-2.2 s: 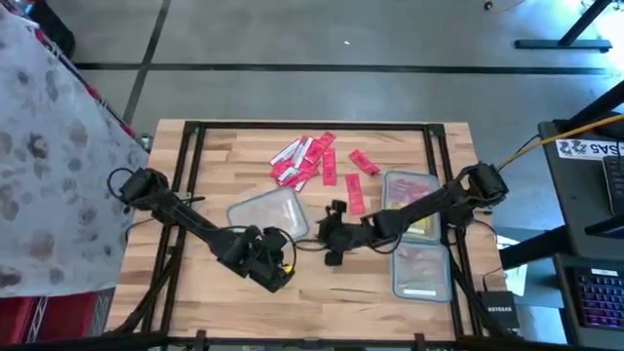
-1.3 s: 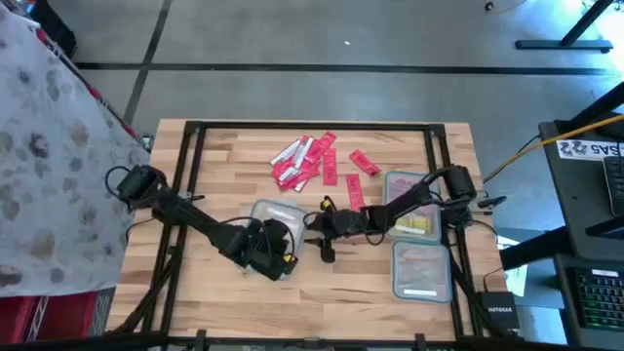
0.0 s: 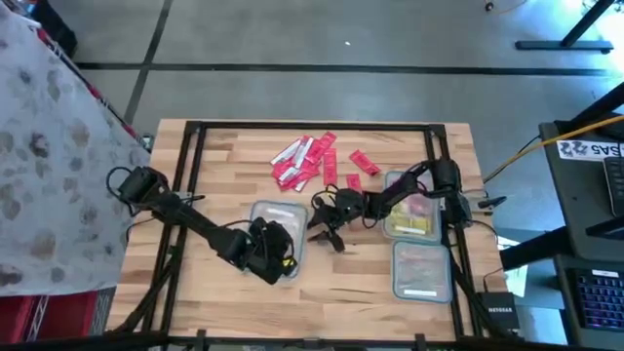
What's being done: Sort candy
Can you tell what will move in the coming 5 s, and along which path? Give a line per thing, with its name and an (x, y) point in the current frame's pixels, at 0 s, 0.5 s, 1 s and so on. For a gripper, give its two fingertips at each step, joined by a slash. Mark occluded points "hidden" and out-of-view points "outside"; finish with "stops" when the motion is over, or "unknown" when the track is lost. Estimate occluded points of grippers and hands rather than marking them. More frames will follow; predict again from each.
right gripper: (307, 240)/(306, 228) (308, 233)/(306, 221) (312, 238)/(310, 226) (319, 243)/(316, 231) (319, 237)/(316, 224) (319, 211)/(318, 196) (335, 288)/(328, 274) (318, 258)/(314, 241) (326, 240)/(325, 221) (328, 264)/(323, 246) (321, 264)/(317, 249)

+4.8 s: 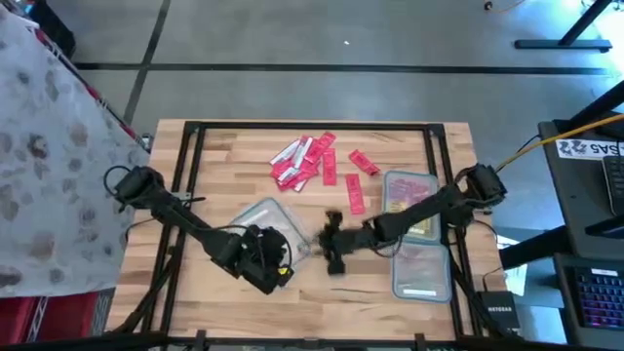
clear plastic container: (270, 237) (270, 236) (270, 238) (272, 240) (276, 238) (284, 228) (282, 231) stops
clear lid with blue rim: (269, 238) (269, 237) (269, 239) (271, 241) (275, 239) (283, 229) (282, 232) (279, 239) (279, 234) (278, 229) (279, 226)
left gripper: (262, 250)/(254, 246) (262, 249)/(254, 245) (265, 247)/(258, 243) (268, 247)/(260, 243) (271, 246)/(263, 242) (277, 245)/(269, 241) (276, 247)/(268, 243) (281, 251)/(273, 247) (288, 258)/(282, 255) (295, 266)/(290, 263) (299, 274)/(296, 272)
right gripper: (318, 254)/(316, 237) (325, 279)/(318, 266) (315, 248)/(314, 232) (313, 247)/(313, 234) (316, 256)/(315, 244) (331, 268)/(323, 258) (338, 289)/(329, 279) (321, 290)/(314, 283) (311, 275)/(306, 270) (301, 261)/(297, 257) (293, 250)/(291, 247)

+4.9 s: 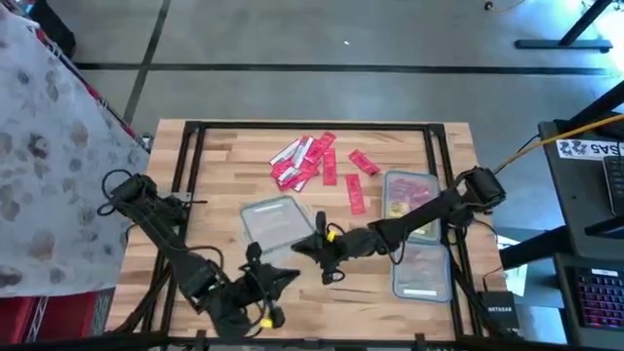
clear lid with blue rim: (278, 225) (284, 229) (291, 234) (296, 233) (307, 223) (317, 213) (351, 200) (384, 187) (400, 185) (403, 191) (406, 196)
right gripper: (293, 250)/(291, 247) (293, 254)/(291, 251) (295, 263)/(293, 260) (301, 266)/(299, 263) (307, 245)/(306, 242) (314, 224)/(314, 220) (345, 210)/(346, 207) (376, 197)/(377, 193) (398, 196)/(400, 192) (412, 205)/(416, 200) (427, 213)/(432, 208)

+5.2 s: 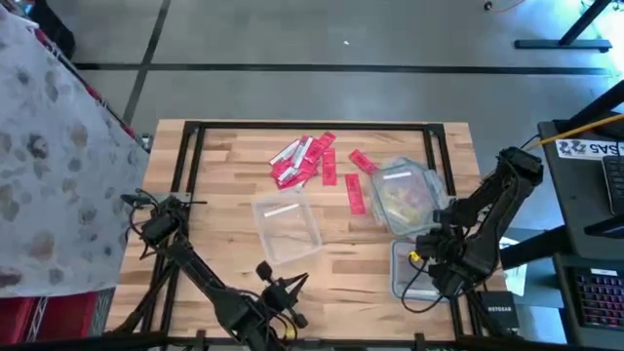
left gripper: (309, 275)/(306, 273) (283, 249)/(278, 246) (263, 227)/(255, 223) (257, 200)/(251, 194) (261, 188)/(256, 181) (263, 189)/(258, 183) (261, 192)/(256, 185) (254, 196)/(250, 190) (246, 199)/(243, 194) (237, 205)/(234, 199) (228, 217)/(223, 212)
right gripper: (433, 216)/(439, 212) (402, 226)/(405, 213) (356, 230)/(357, 209) (329, 178)/(328, 159) (318, 170)/(322, 153) (319, 170)/(327, 155) (321, 171)/(332, 158) (324, 174)/(337, 164) (327, 176)/(340, 167) stops

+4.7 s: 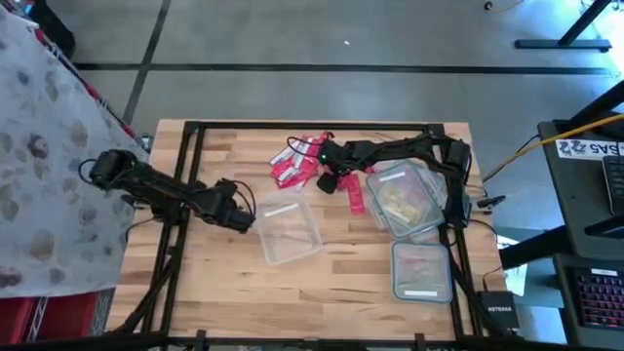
pink candy packet: (336, 173) (334, 171) (296, 185) (291, 200) (285, 214) (282, 223) stops
pink candy packet: (364, 163) (364, 163) hidden hidden hidden (359, 163) (347, 164) (336, 166) (330, 168) (324, 166) (297, 189)
left gripper: (233, 209)/(229, 203) (224, 222)/(219, 217) (234, 220)/(229, 215) (234, 220)/(230, 215) (235, 220)/(230, 215) (235, 219)/(230, 214) (235, 219)/(230, 214) (235, 219)/(230, 214) (235, 219)/(230, 214) (234, 219)/(229, 214) (230, 218)/(225, 213)
right gripper: (329, 176)/(338, 170) (331, 174)/(336, 169) (298, 189)/(303, 183) (317, 176)/(324, 168) (337, 164)/(344, 152) (343, 158)/(352, 145) (330, 161)/(339, 150) (325, 167)/(331, 155) (331, 172)/(330, 160) (327, 170)/(326, 162) (298, 191)/(299, 184)

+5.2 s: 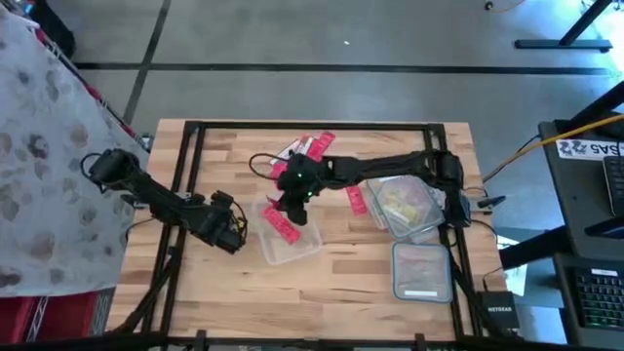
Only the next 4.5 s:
pink candy packet: (281, 204) (280, 221) stops
pink candy packet: (355, 194) (355, 194) (343, 193) (330, 191) (322, 188) (320, 184) (318, 179) (304, 200) (284, 237) (283, 238)
right gripper: (281, 207)/(283, 199) (311, 177)/(315, 162) (313, 176)/(321, 164) (314, 174)/(326, 167) (315, 174)/(328, 169) (315, 175)/(326, 171) (315, 176)/(323, 173) (305, 191)/(312, 184) (290, 216)/(294, 202) (303, 175)/(311, 162)

